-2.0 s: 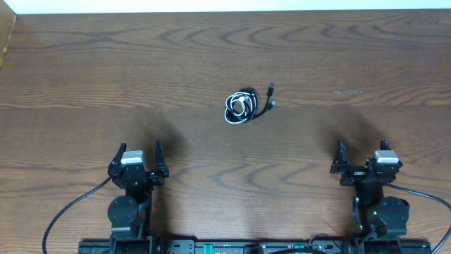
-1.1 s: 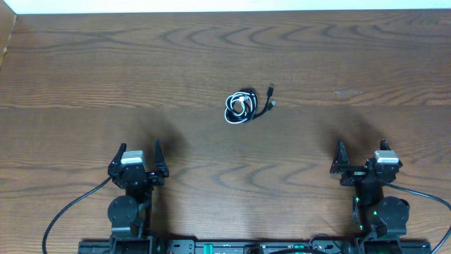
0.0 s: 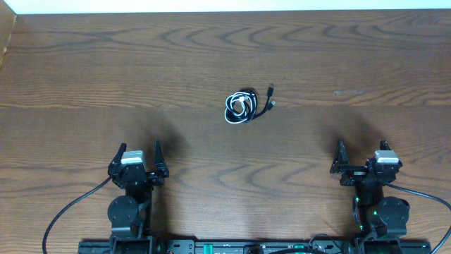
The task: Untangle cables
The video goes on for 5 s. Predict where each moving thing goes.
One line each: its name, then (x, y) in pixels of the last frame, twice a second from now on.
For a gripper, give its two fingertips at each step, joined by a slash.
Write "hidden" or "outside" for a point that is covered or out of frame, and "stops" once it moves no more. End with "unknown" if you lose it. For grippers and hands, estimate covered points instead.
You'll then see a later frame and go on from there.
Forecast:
robot's left gripper: (126, 145)/(157, 143) (126, 145)/(157, 143) (126, 145)/(157, 143) (127, 146)/(157, 144) (132, 145)/(161, 142) (141, 148)/(169, 145) (146, 158)/(174, 154) (150, 142)/(178, 139) (144, 127)/(173, 122) (164, 120)/(192, 120) (163, 123)/(191, 121)
robot's right gripper: (340, 141)/(379, 142) (340, 141)/(379, 142) (339, 142)/(378, 142) (338, 142)/(377, 142) (335, 147)/(374, 147) (334, 143)/(372, 143) (330, 128)/(368, 128) (315, 122)/(350, 117) (279, 97)/(312, 86) (251, 99)/(279, 90) (251, 105)/(266, 105)

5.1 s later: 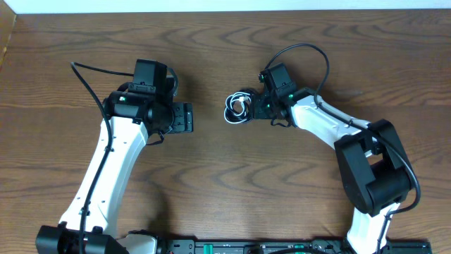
white cable: (239, 107) (240, 120) (245, 130) (250, 133) (252, 136) (252, 139) (247, 131) (237, 127) (233, 128) (241, 129) (249, 126)
black cable: (250, 105) (250, 117) (254, 127) (258, 131) (259, 134) (259, 138) (253, 131) (246, 127) (240, 128) (243, 126) (251, 122)
robot's left gripper: (163, 123)/(191, 121) (165, 122)/(193, 120) (201, 129)/(225, 125) (222, 133)/(244, 125) (234, 140)/(249, 136) (243, 139)/(244, 139) (220, 119)/(221, 118) (219, 119)/(220, 118) (235, 111)/(236, 111) (245, 115)/(245, 114) (250, 103)/(251, 102)
robot's right gripper: (250, 108)/(264, 108) (254, 120)/(254, 120) (259, 121)/(259, 121) (262, 127)/(262, 127) (262, 128)/(262, 128) (268, 134)/(268, 134) (301, 133)/(301, 133) (270, 134)/(292, 132) (247, 133)/(263, 127) (243, 119)/(262, 114) (239, 115)/(252, 115)

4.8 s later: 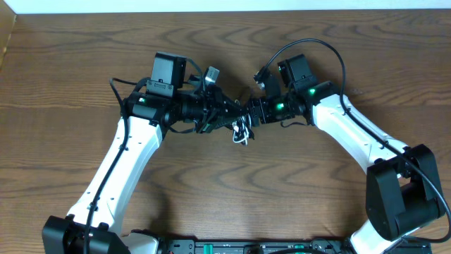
white cable: (242, 129) (257, 122) (272, 118) (286, 118) (266, 126) (255, 132) (255, 132) (257, 134) (259, 141) (256, 141) (273, 137)
black cable: (244, 124) (260, 120) (275, 119) (290, 119) (270, 124) (258, 127) (259, 129) (261, 131) (263, 136) (259, 133) (257, 123)
robot's left gripper: (245, 113)/(246, 112) (254, 101)/(254, 100) (229, 101)/(230, 100) (180, 117)/(181, 116) (210, 129)/(221, 126) (242, 126)/(250, 124) (241, 135)/(249, 133) (246, 133)/(255, 131) (249, 140)/(255, 139) (242, 136)/(243, 135) (190, 109)/(191, 109)
robot's right gripper: (237, 116)/(253, 114) (252, 116)/(255, 117) (303, 129)/(303, 129) (300, 125)/(300, 125) (265, 129)/(265, 129) (266, 130)/(266, 130) (266, 130)/(266, 130) (267, 132)/(267, 132) (267, 133)/(267, 133) (272, 135)/(272, 135) (308, 137)/(308, 137)

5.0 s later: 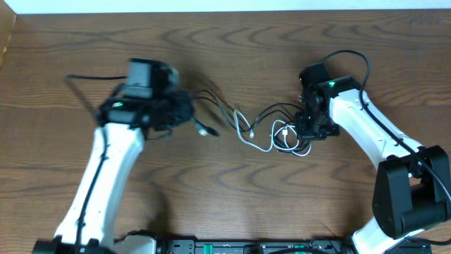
white cable: (273, 137) (242, 136) (238, 137) (238, 137) (238, 137) (235, 138) (232, 138) (233, 136) (234, 133) (243, 113) (253, 115)
black cable: (257, 123) (230, 127) (227, 126) (227, 126) (226, 126) (224, 124) (222, 123) (222, 121) (222, 118) (245, 100) (261, 102)
robot's left gripper: (190, 109)/(191, 109) (170, 111)/(187, 102) (183, 122)/(205, 113) (234, 124)/(245, 125) (229, 122)/(244, 124) (214, 111)/(240, 115) (225, 114)/(249, 111) (225, 106)/(249, 103) (233, 101)/(251, 98) (250, 83)/(251, 83) (249, 86)/(250, 86)
robot's right gripper: (308, 137)/(308, 137) (302, 138)/(308, 137) (292, 135)/(302, 134) (290, 135)/(301, 134) (290, 135)/(301, 135) (290, 135)/(301, 135) (291, 136)/(301, 136) (291, 137)/(302, 137) (291, 138)/(302, 138) (290, 137)/(302, 137) (256, 114)/(265, 113)

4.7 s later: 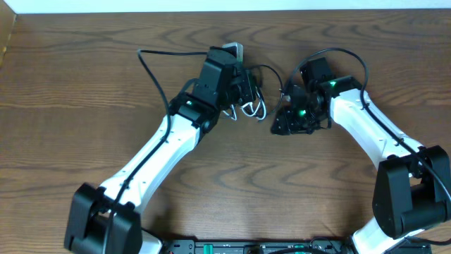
white cable: (246, 106) (257, 120) (268, 135) (268, 137) (268, 138) (268, 139) (267, 142) (274, 141) (299, 129) (295, 115) (290, 111)
black cable: (254, 92) (265, 109) (277, 125) (276, 126) (276, 127) (275, 127) (277, 129) (293, 133) (322, 133) (315, 129) (305, 128)
robot's left gripper: (253, 80)/(255, 79) (246, 88)/(247, 88) (200, 101)/(202, 100) (244, 140)/(252, 139) (268, 150)/(279, 153) (269, 146)/(278, 148) (266, 155)/(273, 155) (246, 160)/(252, 161) (209, 131)/(216, 130) (221, 126)/(240, 124) (246, 127)/(264, 125)
robot's right gripper: (274, 131)/(287, 131) (258, 109)/(258, 109) (301, 129)/(301, 129) (292, 133)/(292, 133) (292, 135)/(292, 135) (293, 136)/(293, 136) (296, 138)/(296, 138) (342, 139)/(342, 139) (381, 146)/(381, 146) (351, 139)/(352, 140) (330, 144)/(332, 145)

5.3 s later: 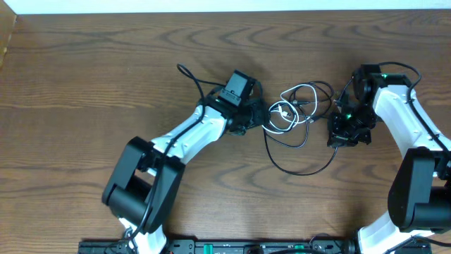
white cable: (288, 111) (295, 114) (257, 113) (239, 114) (268, 126) (266, 125) (283, 133) (254, 126) (254, 129) (300, 140) (300, 140)
black cable: (301, 128) (306, 128) (255, 135) (227, 139) (250, 143) (252, 148) (292, 147) (268, 143) (280, 147) (295, 151) (295, 151)
robot's left gripper: (253, 122)/(270, 116) (274, 131)/(275, 131) (250, 119)/(251, 119) (222, 114)/(224, 114) (258, 118)/(259, 119) (260, 120)/(261, 120) (247, 110)/(248, 110) (174, 92)/(175, 92) (187, 96)/(191, 95) (198, 113)/(220, 111) (244, 140)/(265, 143)
robot's right gripper: (329, 145)/(331, 145) (329, 145)/(331, 145) (348, 151)/(349, 151) (331, 140)/(338, 142) (274, 128)/(280, 126) (274, 122)/(279, 122) (328, 133)/(333, 134) (355, 139)/(358, 140) (358, 140)/(361, 141) (362, 142)/(365, 143) (362, 142)/(365, 143)

